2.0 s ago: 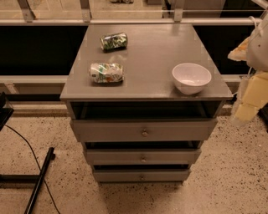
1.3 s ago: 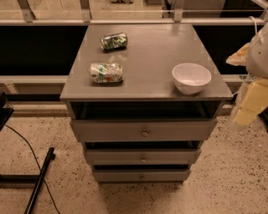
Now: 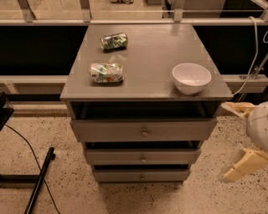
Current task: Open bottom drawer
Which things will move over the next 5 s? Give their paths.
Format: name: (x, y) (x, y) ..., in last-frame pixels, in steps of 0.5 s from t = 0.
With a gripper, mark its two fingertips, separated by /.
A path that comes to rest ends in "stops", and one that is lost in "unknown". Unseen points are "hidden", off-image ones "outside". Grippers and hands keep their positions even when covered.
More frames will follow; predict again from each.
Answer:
white gripper with yellow fingers: (222, 105)/(220, 179) (213, 119)/(206, 186) (208, 125)/(198, 188) (204, 130)/(194, 189) (199, 136)/(191, 192) (199, 145)/(192, 201) (196, 150)/(198, 205) (199, 155)/(215, 205) (200, 157)/(218, 205) (194, 158)/(210, 205) (188, 161)/(200, 206)

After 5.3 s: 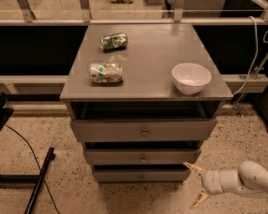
white gripper with yellow fingers: (183, 163)/(193, 207) (185, 165)/(191, 205) (186, 166)/(189, 205) (179, 168)/(185, 206) (170, 173)/(177, 209) (168, 170)/(174, 205) (165, 169)/(173, 203) (163, 168)/(171, 201) (163, 166)/(171, 200) (166, 165)/(170, 197) (167, 165)/(170, 194)

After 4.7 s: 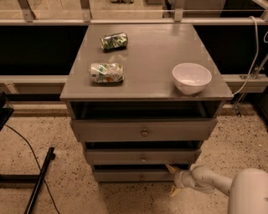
grey drawer with round knob: (142, 174) (142, 174) (142, 174) (142, 175) (142, 177) (142, 178) (142, 178) (142, 178) (142, 181) (142, 183) (142, 185)
white gripper with yellow fingers: (166, 165)/(170, 196) (168, 165)/(170, 193) (167, 168)/(167, 186) (168, 170)/(168, 189) (168, 173)/(170, 195) (168, 168)/(172, 200) (167, 172)/(170, 199) (167, 174)/(168, 194) (167, 178)/(167, 192) (166, 181)/(168, 195) (165, 183)/(170, 205)

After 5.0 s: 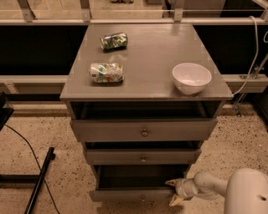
white gripper with yellow fingers: (165, 183)/(170, 205) (166, 174)/(171, 208) (167, 171)/(171, 207) (166, 177)/(169, 203) (167, 183)/(167, 196) (167, 187)/(169, 201) (167, 189)/(169, 204) (164, 181)/(175, 212) (161, 187)/(174, 212) (161, 188)/(171, 212) (160, 190)/(165, 212)

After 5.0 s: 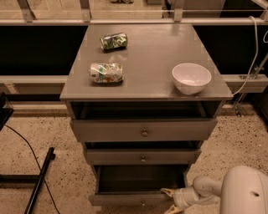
white gripper with yellow fingers: (160, 190)/(165, 212) (161, 193)/(164, 211) (161, 196)/(162, 209) (160, 197)/(162, 209) (160, 197)/(162, 210) (159, 196)/(167, 212) (157, 189)/(169, 212) (155, 191)/(168, 212) (155, 192)/(168, 212) (156, 193)/(168, 212) (157, 194)/(168, 212)

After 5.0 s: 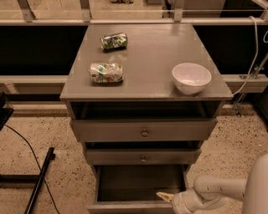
grey drawer with round knob: (142, 191) (142, 191) (142, 191) (142, 191) (142, 191) (142, 191) (142, 191) (142, 191) (142, 192) (142, 195) (142, 198)
white gripper with yellow fingers: (157, 194)/(168, 212) (158, 194)/(165, 212) (159, 194)/(162, 212) (159, 194)/(160, 210) (158, 195)/(158, 203) (157, 195)/(158, 197) (157, 192)/(158, 195) (157, 191)/(159, 194) (159, 196)/(161, 199) (160, 203)/(162, 206) (160, 211)/(162, 212)

